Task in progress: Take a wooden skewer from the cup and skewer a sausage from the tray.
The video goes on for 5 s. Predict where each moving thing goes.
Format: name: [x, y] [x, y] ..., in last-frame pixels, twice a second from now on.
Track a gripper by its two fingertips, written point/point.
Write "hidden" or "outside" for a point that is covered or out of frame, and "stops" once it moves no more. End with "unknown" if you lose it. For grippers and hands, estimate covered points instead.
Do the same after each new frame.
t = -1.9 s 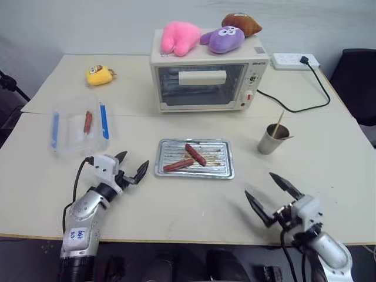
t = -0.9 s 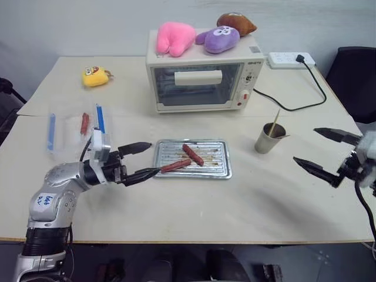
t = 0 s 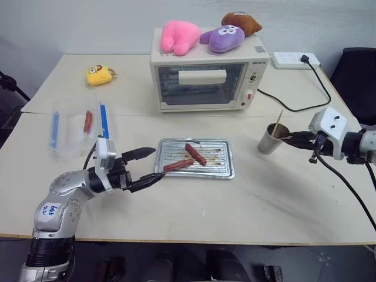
wooden skewer: [278, 141] [293, 115] [237, 126] [211, 143] [207, 150] [164, 152] [139, 153] [131, 153] [132, 153] [132, 154] [146, 167]
red sausage: [196, 155] [195, 155] [195, 155] [196, 155] [196, 155] [196, 155] [194, 155] [192, 155] [190, 155] [188, 155] [206, 167]
left gripper: [156, 150]/[166, 173] [160, 151]/[170, 175] [187, 140]/[195, 164] [202, 140]/[206, 161] [202, 148]/[204, 156] [160, 153]/[161, 155] [137, 153]/[138, 155] [130, 152]/[132, 155] [131, 153]/[132, 155] [130, 153]/[132, 156] [145, 166]/[146, 169]
right gripper: [282, 140]/[284, 136] [309, 110]/[310, 107] [263, 118]/[263, 115] [237, 135]/[238, 132] [232, 142]/[232, 138] [251, 173]/[256, 157] [220, 160]/[231, 142] [186, 153]/[197, 142] [178, 155]/[187, 146] [179, 154]/[186, 148] [198, 168]/[202, 161]

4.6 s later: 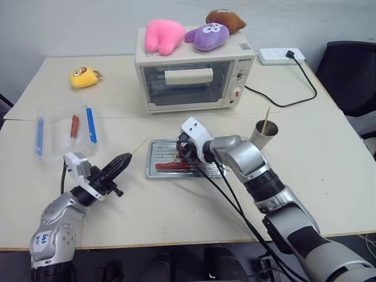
wooden skewer: [132, 154] [150, 170] [169, 186] [182, 190] [186, 186] [186, 185] [182, 179] [184, 181] stops
red sausage: [187, 155] [211, 170] [234, 186] [236, 191] [231, 187] stops
left gripper: [130, 153]/[132, 156] [148, 169]/[149, 172] [166, 185]/[166, 188] [177, 188]/[177, 191] [182, 183]/[182, 187] [182, 183]/[182, 186] [177, 177]/[177, 180] [180, 179]/[180, 182] stops
right gripper: [179, 154]/[186, 148] [203, 172]/[206, 165] [226, 189]/[226, 181] [227, 194]/[227, 186] [222, 190]/[223, 181] [219, 189]/[220, 179] [219, 192]/[220, 182] stops

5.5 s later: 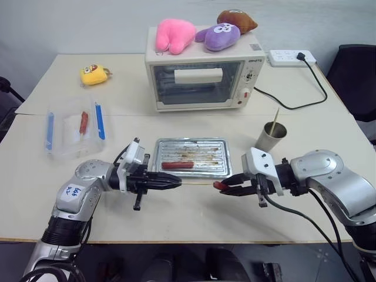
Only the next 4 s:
wooden skewer: [186, 183] [187, 184] [187, 184] [189, 185] [194, 186] [200, 184] [172, 162] [87, 117] [75, 127]
red sausage: [230, 189] [230, 189] [229, 189] [229, 188] [228, 188] [224, 184] [191, 155] [93, 100] [79, 119]
left gripper: [182, 181]/[182, 184] [183, 182]/[183, 185] [183, 182]/[183, 185] [184, 182]/[184, 186] [190, 183]/[190, 187] [195, 182]/[195, 185] [166, 162]/[168, 164] [85, 117]/[88, 118] [73, 113]/[78, 114]
right gripper: [220, 192]/[221, 183] [219, 192]/[220, 183] [219, 192]/[220, 183] [219, 192]/[219, 183] [217, 191]/[217, 182] [215, 189]/[215, 177] [222, 178]/[225, 154] [239, 173]/[256, 144] [234, 174]/[252, 143]

